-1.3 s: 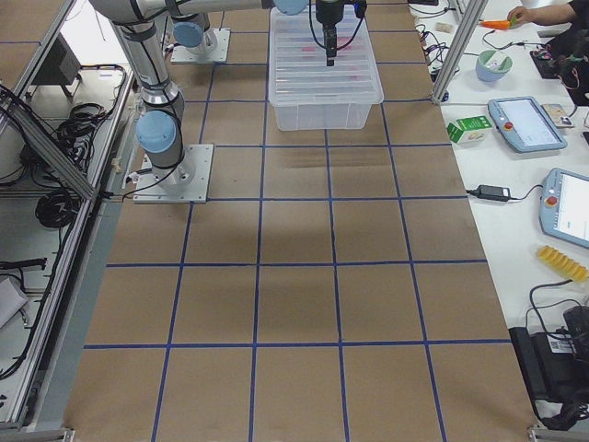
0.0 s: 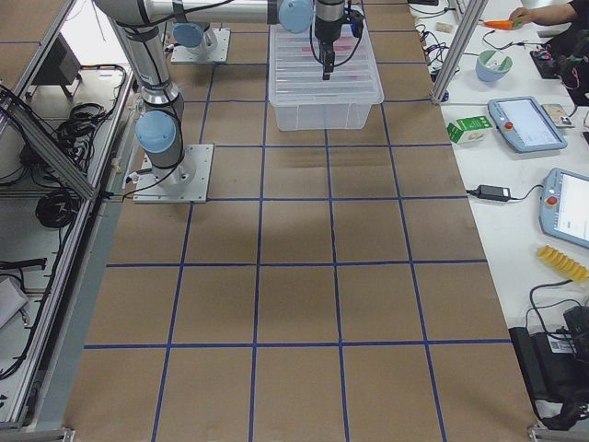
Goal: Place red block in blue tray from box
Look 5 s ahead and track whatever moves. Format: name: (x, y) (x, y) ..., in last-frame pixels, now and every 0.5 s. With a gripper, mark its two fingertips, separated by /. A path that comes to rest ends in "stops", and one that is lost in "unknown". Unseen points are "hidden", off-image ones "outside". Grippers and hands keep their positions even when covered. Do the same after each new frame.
clear plastic box lid: (324, 52) (325, 61) (326, 69) (328, 78) (328, 86) (327, 91) stops
robot's right gripper: (322, 64)/(326, 82) (324, 93)/(328, 110) (326, 110)/(333, 123) (330, 126)/(337, 139) (330, 137)/(338, 151) (328, 142)/(335, 157) (328, 145)/(333, 161) (335, 117)/(341, 132) (329, 60)/(336, 77) (327, 53)/(332, 71) (326, 51)/(332, 69)

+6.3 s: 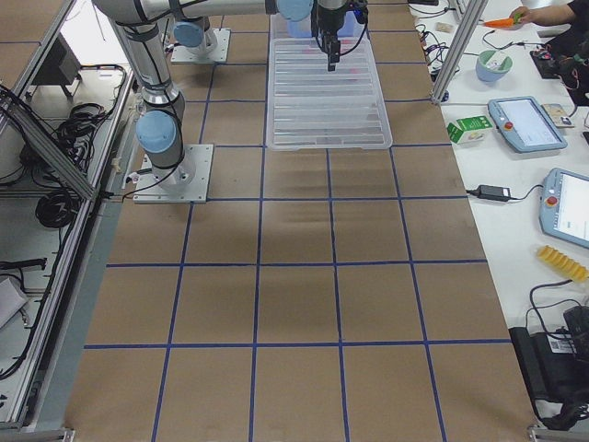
clear plastic box lid: (327, 94) (327, 94) (327, 94) (327, 94) (327, 94) (327, 94) (327, 94) (327, 86) (326, 69) (324, 56) (323, 52)
robot's left gripper: (312, 30)/(313, 41) (308, 41)/(308, 53) (308, 47)/(309, 59) (307, 46)/(308, 58) (305, 49)/(306, 57) (305, 45)/(306, 50) (315, 9)/(316, 14) outside outside (313, 8)/(313, 11) outside/(318, 6)
robot's right gripper: (325, 51)/(331, 69) (325, 52)/(331, 70) (326, 53)/(332, 71) (331, 57)/(336, 76) (332, 89)/(333, 110) (328, 130)/(331, 154) (323, 153)/(327, 176) (322, 147)/(326, 169) (323, 125)/(328, 145) (323, 105)/(327, 124) (330, 91)/(334, 109)

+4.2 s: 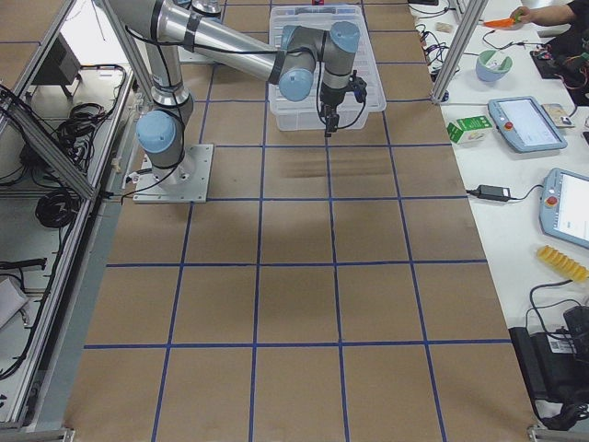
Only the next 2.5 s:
robot's left gripper: (315, 1)/(315, 4) (314, 8)/(313, 12) outside outside outside outside
robot's right gripper: (323, 117)/(327, 136) (323, 101)/(327, 120) (333, 73)/(338, 91) (326, 36)/(331, 53) stops

